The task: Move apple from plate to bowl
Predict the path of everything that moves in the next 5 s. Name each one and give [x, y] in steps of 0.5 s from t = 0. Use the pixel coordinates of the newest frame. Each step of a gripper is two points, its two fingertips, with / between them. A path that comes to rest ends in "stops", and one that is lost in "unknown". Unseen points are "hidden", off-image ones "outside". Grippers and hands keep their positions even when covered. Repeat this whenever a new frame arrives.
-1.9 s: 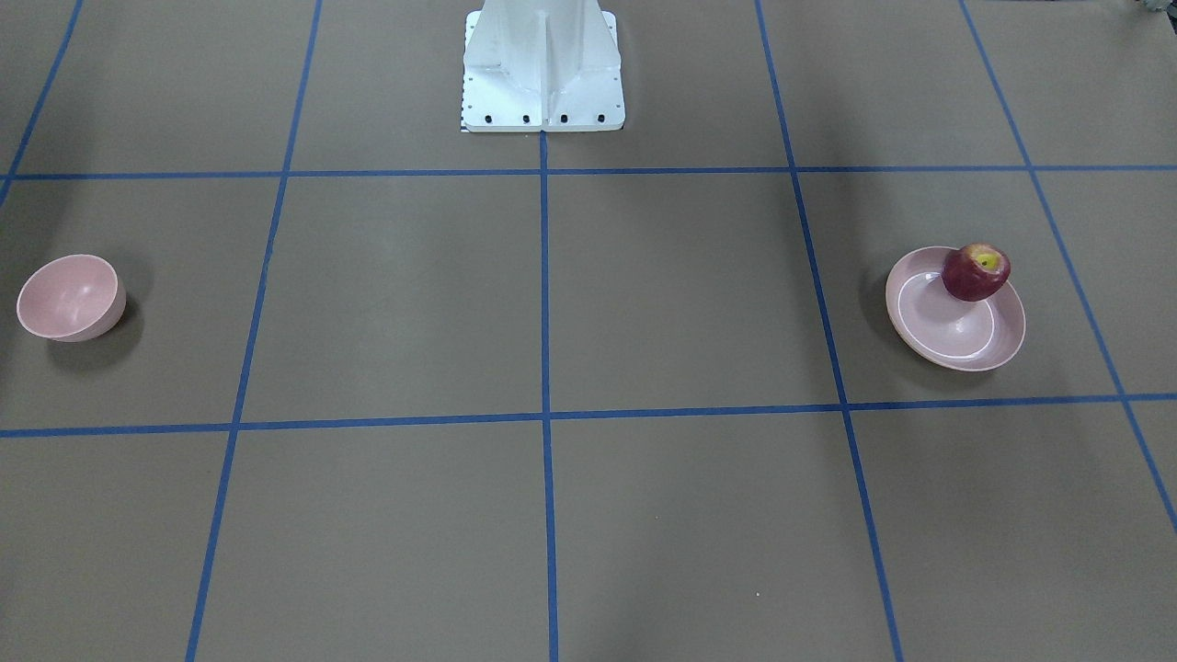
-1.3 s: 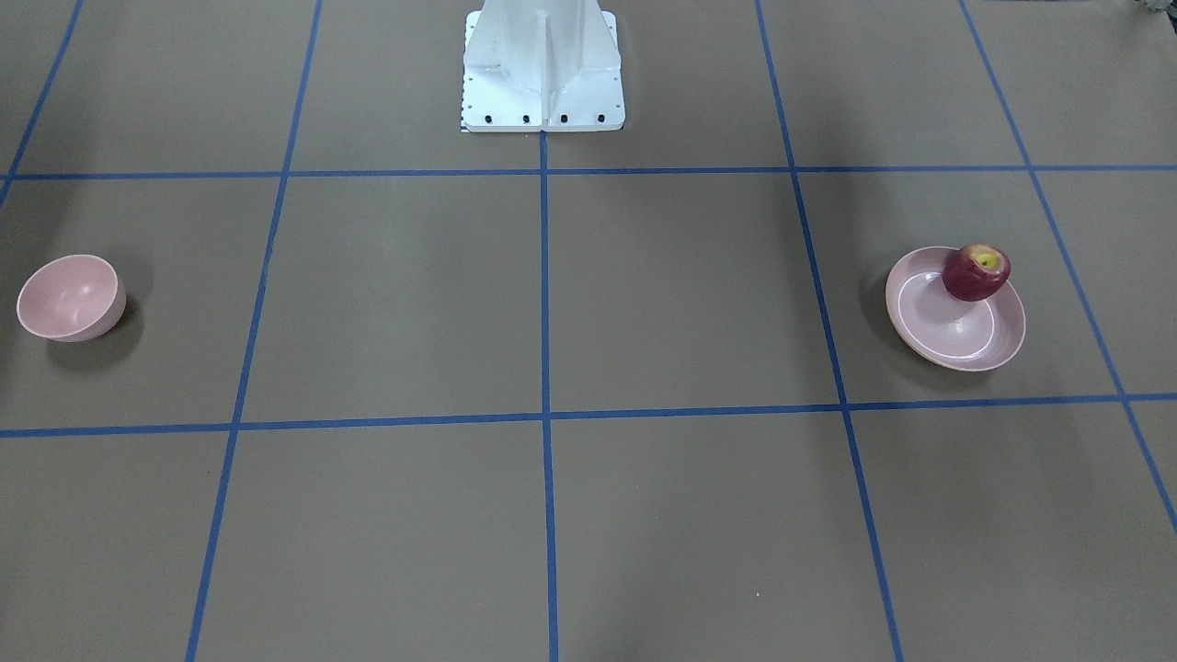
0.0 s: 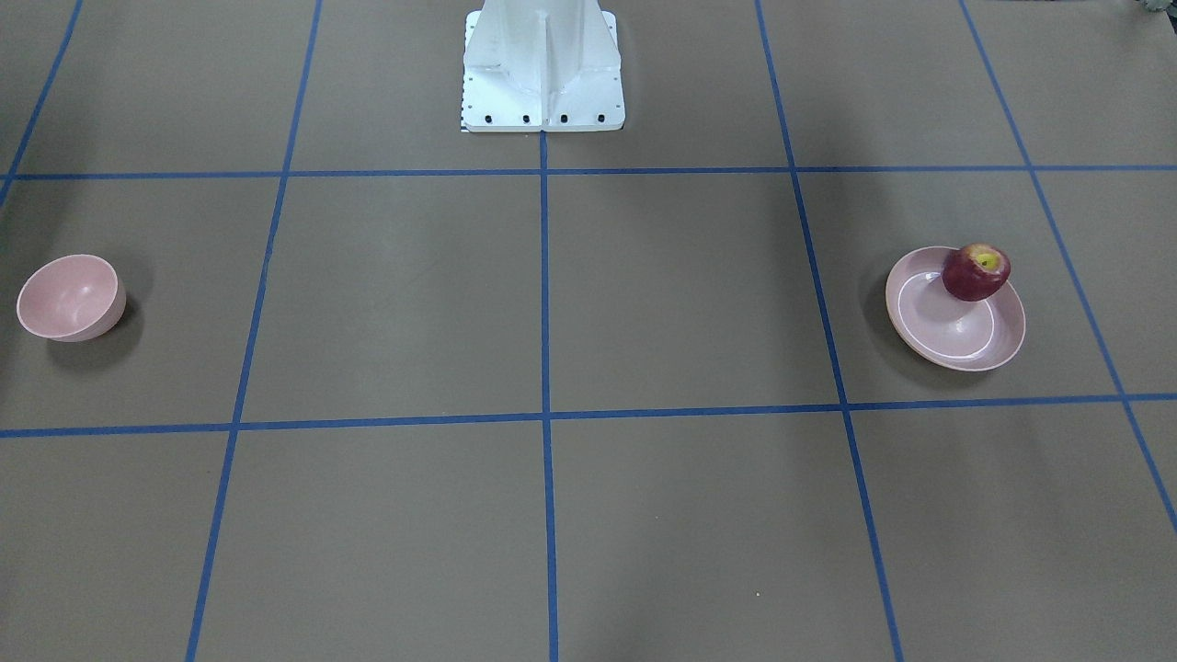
small pink bowl: [72, 298] [72, 298] [72, 298] [72, 298] [72, 298] [72, 298] [124, 320] [184, 346] [350, 337] [474, 313] [529, 299]
robot's right gripper: outside outside outside [29, 309]/outside [57, 305]/[0, 314] [59, 308]/[33, 313] [49, 321]/[46, 322] [129, 357]/[126, 357] [309, 346]/[306, 347] [456, 313]/[453, 313] [496, 302]/[493, 302]

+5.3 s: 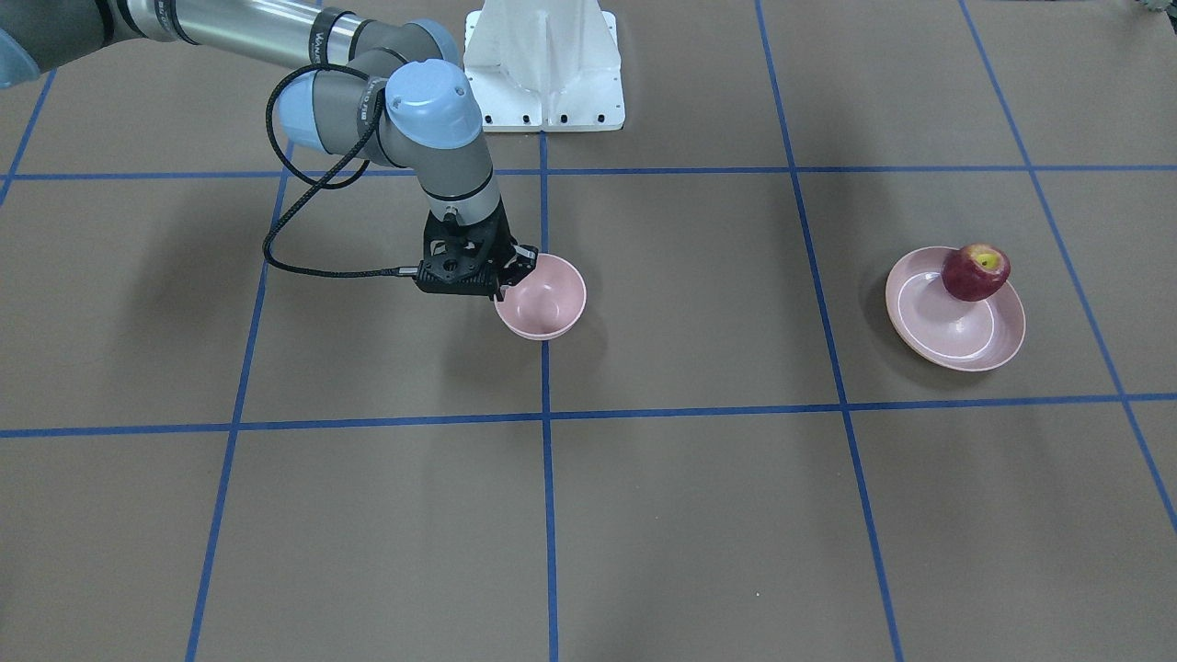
robot's left gripper: outside outside outside outside outside/[1134, 241] outside/[1113, 253] [1112, 267]/[1043, 256] [1042, 250]/[981, 243] [1030, 255]/[969, 249] [1024, 264]/[963, 257] [1017, 272]/[956, 266]
robot's right gripper: [503, 299]/[501, 299] [513, 293]/[508, 293] [528, 289]/[472, 289] [382, 307]/[303, 310] [93, 306]/[5, 317] outside outside outside stops

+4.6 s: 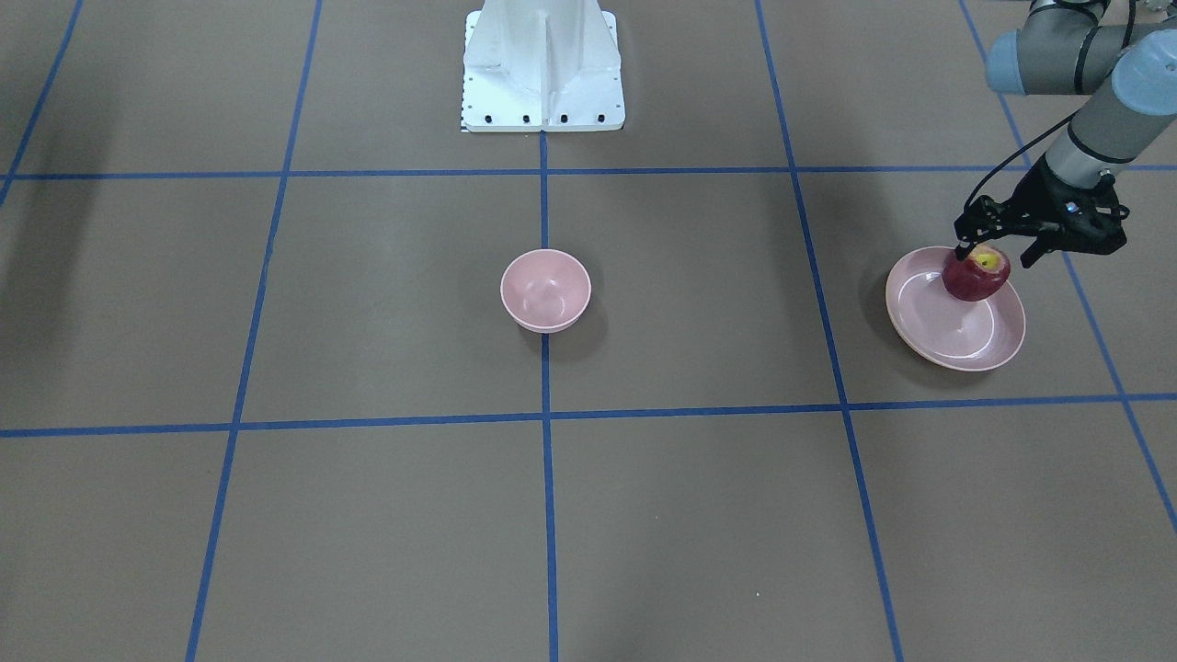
red apple: [977, 272] [977, 272] [977, 272] [976, 272] [973, 271] [933, 266] [845, 257] [749, 252] [611, 279] [563, 286] [550, 285]
robot's left gripper: [1023, 265]/[961, 259] [1016, 273]/[955, 267] [1012, 275]/[951, 269] [1008, 282]/[947, 276] [1003, 283]/[950, 278] [993, 280]/[942, 273] [940, 282]/[882, 278] [778, 253]/[719, 253] [624, 282]/[566, 287] [581, 298]/[526, 304] [574, 291]/[520, 296]

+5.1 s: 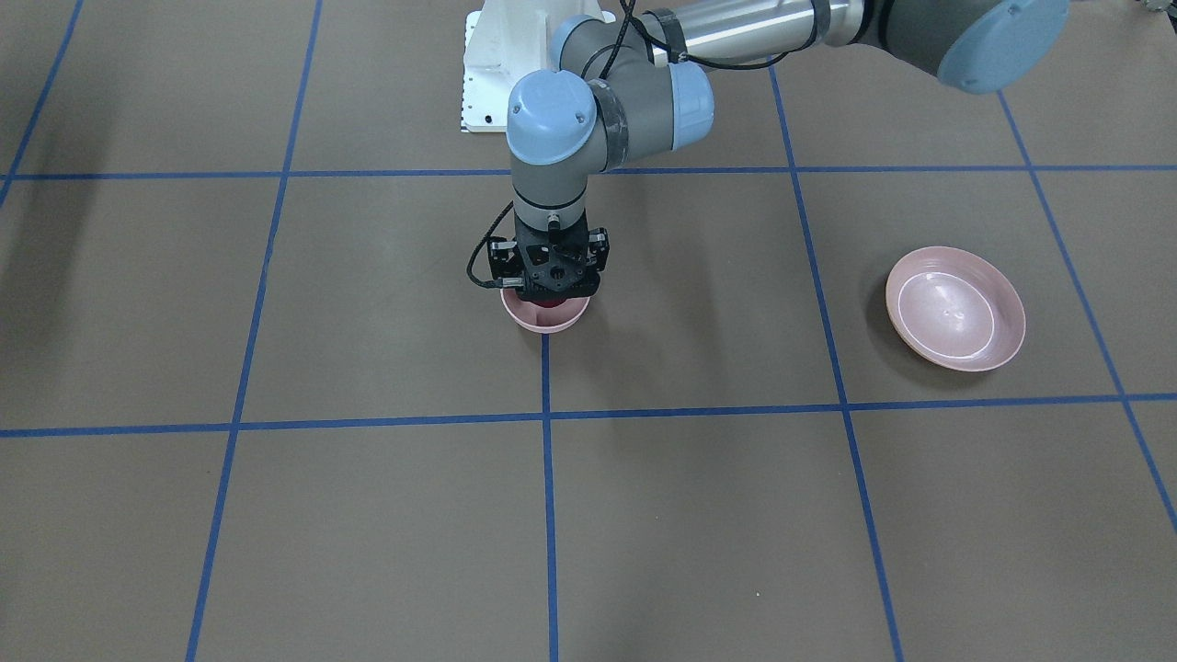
robot's left gripper: [574, 292]/[520, 297] [574, 301]/[520, 306] [576, 301]/[517, 305] [578, 292]/[512, 295] [676, 283]/[609, 283] [889, 296]/[815, 289] [1151, 272]/[1070, 261] outside outside stops

